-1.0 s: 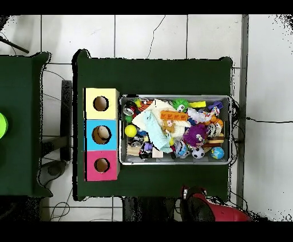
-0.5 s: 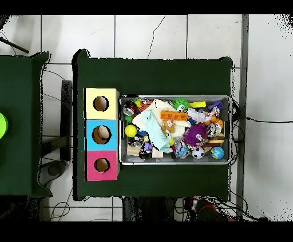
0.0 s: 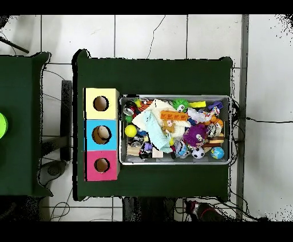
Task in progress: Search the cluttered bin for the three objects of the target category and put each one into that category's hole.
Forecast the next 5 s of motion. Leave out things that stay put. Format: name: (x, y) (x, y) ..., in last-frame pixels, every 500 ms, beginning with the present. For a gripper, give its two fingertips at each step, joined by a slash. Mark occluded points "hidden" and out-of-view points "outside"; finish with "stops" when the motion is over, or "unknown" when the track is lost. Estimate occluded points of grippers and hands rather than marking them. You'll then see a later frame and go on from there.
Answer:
gripper: (193, 201)/(201, 204) (193, 197)/(200, 199) (197, 198)/(204, 200) (203, 195)/(210, 198) (207, 197)/(214, 199) (207, 198)/(214, 200) (216, 196)/(224, 199) (224, 196)/(231, 199) (225, 197)/(233, 200) (230, 194)/(238, 198) (237, 190)/(245, 194)

